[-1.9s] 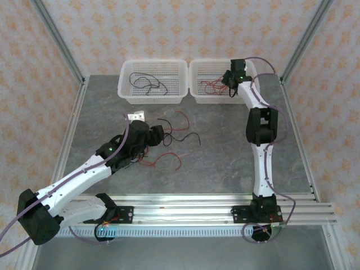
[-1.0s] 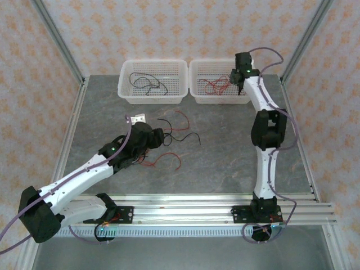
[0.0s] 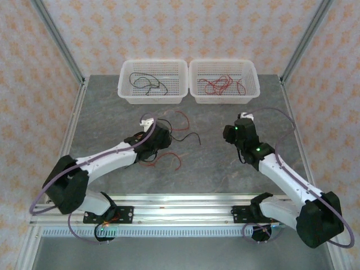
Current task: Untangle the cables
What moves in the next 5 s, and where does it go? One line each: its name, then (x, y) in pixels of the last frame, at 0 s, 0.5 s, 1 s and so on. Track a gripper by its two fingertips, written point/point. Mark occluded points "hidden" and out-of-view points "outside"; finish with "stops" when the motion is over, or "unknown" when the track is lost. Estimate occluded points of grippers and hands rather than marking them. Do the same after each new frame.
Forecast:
black cable: (151, 140) (150, 141) (150, 142) (150, 143) hidden hidden hidden hidden hidden (170, 129) (169, 124)
red cable: (165, 132) (165, 132) (165, 132) (165, 132) (183, 130) (187, 129) (187, 129) (186, 128) (185, 127) (187, 129) (193, 131)
black cable: (175, 137) (175, 136) (175, 135) (174, 134) (185, 124) (189, 122) (189, 122) (188, 122) (187, 121) (188, 124) (191, 127)
robot's left gripper: (154, 139)/(165, 136) (165, 140)/(172, 138) (167, 139)/(174, 138) (171, 140)/(171, 140) (186, 127)/(186, 127) (184, 127)/(184, 127) (185, 127)/(185, 127) (186, 128)/(186, 128) (187, 127)/(187, 127) (182, 119)/(182, 119) (176, 106)/(176, 106)
robot's right gripper: (228, 128)/(235, 130) (230, 128)/(237, 130) (232, 130)/(239, 132) (232, 129)/(240, 131) (231, 131)/(239, 132) (212, 128)/(218, 128) (203, 122)/(209, 123) (194, 121)/(199, 123) (195, 117)/(195, 117) (201, 121)/(201, 121) (208, 132)/(208, 132)

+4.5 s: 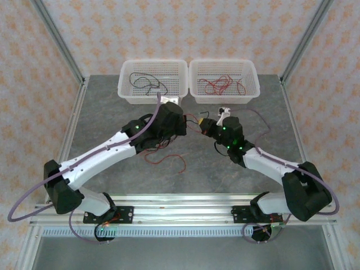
black cable: (170, 129) (169, 124) (158, 117) (131, 110) (120, 103) (128, 83) (141, 76) (147, 81) (149, 84) stops
red cable: (187, 129) (193, 131) (198, 133) (202, 137) (206, 137) stops
black cable: (188, 124) (191, 127) (196, 131) (204, 133) (208, 136) (204, 141) stops
short black cable: (160, 140) (159, 139) (160, 139) (165, 141) stops
robot's left gripper: (182, 119)/(182, 119) (176, 107)/(176, 107) (161, 85)/(161, 85) (135, 75)/(135, 75) (117, 70)/(118, 70) (119, 51)/(119, 50) (129, 38)/(130, 38) (142, 53)/(142, 53) (153, 73)/(153, 73) (151, 83)/(161, 81) (145, 73)/(147, 73)
robot's right gripper: (201, 120)/(201, 120) (208, 132)/(208, 132) (220, 135)/(220, 135) (234, 133)/(234, 133) (242, 130)/(242, 131) (239, 121)/(247, 125) (240, 123)/(249, 127) (242, 126)/(250, 130) stops

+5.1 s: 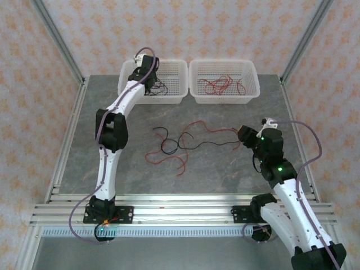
red cable: (206, 137) (206, 137) (206, 137) (206, 137) (206, 137) (206, 137) (203, 132) (200, 125) (196, 107) (191, 84) (195, 78)
black cable: (203, 143) (203, 143) (203, 143) (203, 143) (203, 143) (203, 143) (201, 148) (198, 154) (187, 148) (174, 138) (179, 136)
robot's left gripper: (142, 74)/(142, 74) (138, 78)/(138, 78) (146, 100)/(148, 100) (134, 111)/(138, 110) (130, 117)/(134, 116) (130, 119)/(134, 117) (130, 119)/(134, 117) (134, 123)/(138, 122) (139, 127)/(143, 125) (150, 131)/(156, 130) (177, 136)/(186, 139)
robot's right gripper: (243, 127)/(252, 131) (242, 129)/(250, 132) (235, 131)/(244, 134) (192, 145)/(200, 145) (178, 142)/(183, 141) (182, 141)/(187, 140) (184, 135)/(184, 135) (188, 111)/(188, 111) (192, 86)/(192, 86) (199, 60)/(199, 60) (197, 54)/(197, 54)

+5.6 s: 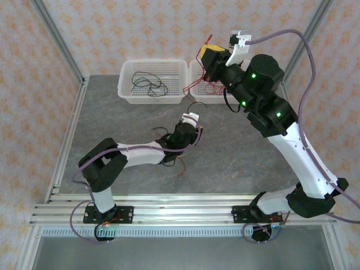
red cable: (199, 70) (214, 77) (225, 64) (229, 50) (221, 52) (221, 78) (227, 84) (229, 86) stops
black cable: (185, 134) (197, 150) (198, 155) stops
robot's left gripper: (188, 122)/(199, 126) (180, 127)/(188, 129) (173, 125)/(183, 126) (161, 117)/(174, 119) (148, 126)/(164, 128) (145, 131)/(161, 133) (145, 133)/(161, 134) (150, 133)/(164, 135) (155, 138)/(168, 139) (156, 141)/(170, 142) (161, 152)/(172, 152)
robot's right gripper: (204, 47)/(204, 47) (216, 41)/(216, 41) (230, 31)/(230, 31) (227, 15)/(227, 15) (222, 25)/(222, 25) (220, 55)/(220, 55) (230, 76)/(230, 77) (228, 83)/(239, 85) (230, 68)/(249, 71) (229, 73)/(245, 77) (231, 99)/(246, 101)

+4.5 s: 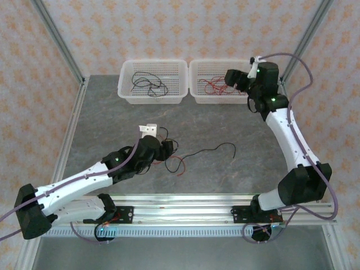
black cable: (198, 155) (198, 155) (198, 155) (198, 155) (198, 151) (195, 129) (177, 98) (161, 77) (159, 80) (158, 83) (158, 84)
robot's left gripper: (156, 141)/(170, 142) (161, 152)/(172, 152) (179, 153)/(188, 155) (179, 157)/(185, 159) (184, 155)/(184, 155) (191, 122)/(191, 122) (168, 81)/(168, 81) (153, 63)/(153, 63) (154, 66)/(154, 66) (148, 80)/(148, 80) (143, 75)/(155, 75)
robot's right gripper: (229, 74)/(245, 78) (231, 100)/(246, 102) (233, 110)/(247, 112) (235, 109)/(249, 112) (236, 110)/(250, 112) (231, 125)/(243, 127) (230, 126)/(242, 129) (231, 126)/(242, 129) (231, 129)/(241, 131) (230, 130)/(241, 133) (228, 132)/(238, 135)

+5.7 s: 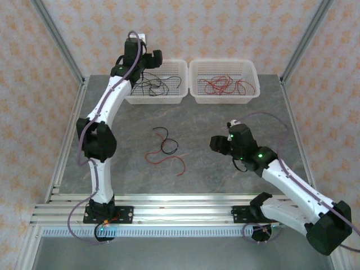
red cable: (165, 156) (165, 156) (165, 156) (165, 156) (165, 154) (165, 152) (166, 139) (168, 123) (169, 113) (170, 104) (170, 98)
short black cable: (167, 141) (167, 141) (167, 141) (167, 141) (167, 142) (167, 142) (167, 142) (167, 140) (167, 138) (166, 135) (166, 134)
robot's left gripper: (137, 56)/(156, 54) (131, 87)/(148, 82) (124, 111)/(140, 106) (121, 115)/(137, 109) (118, 116)/(134, 110) (116, 116)/(133, 110) (115, 118)/(132, 112) (115, 122)/(132, 116) (124, 131)/(139, 126) (151, 137)/(164, 138) (156, 132)/(171, 133)
robot's right gripper: (213, 140)/(224, 142) (184, 152)/(195, 150) (177, 162)/(186, 160) (182, 164)/(187, 163) (186, 163)/(186, 163) (183, 159)/(183, 159) (176, 137)/(176, 137) (185, 108)/(185, 108) (187, 89)/(187, 89) (185, 82)/(185, 82) (182, 83)/(182, 83)

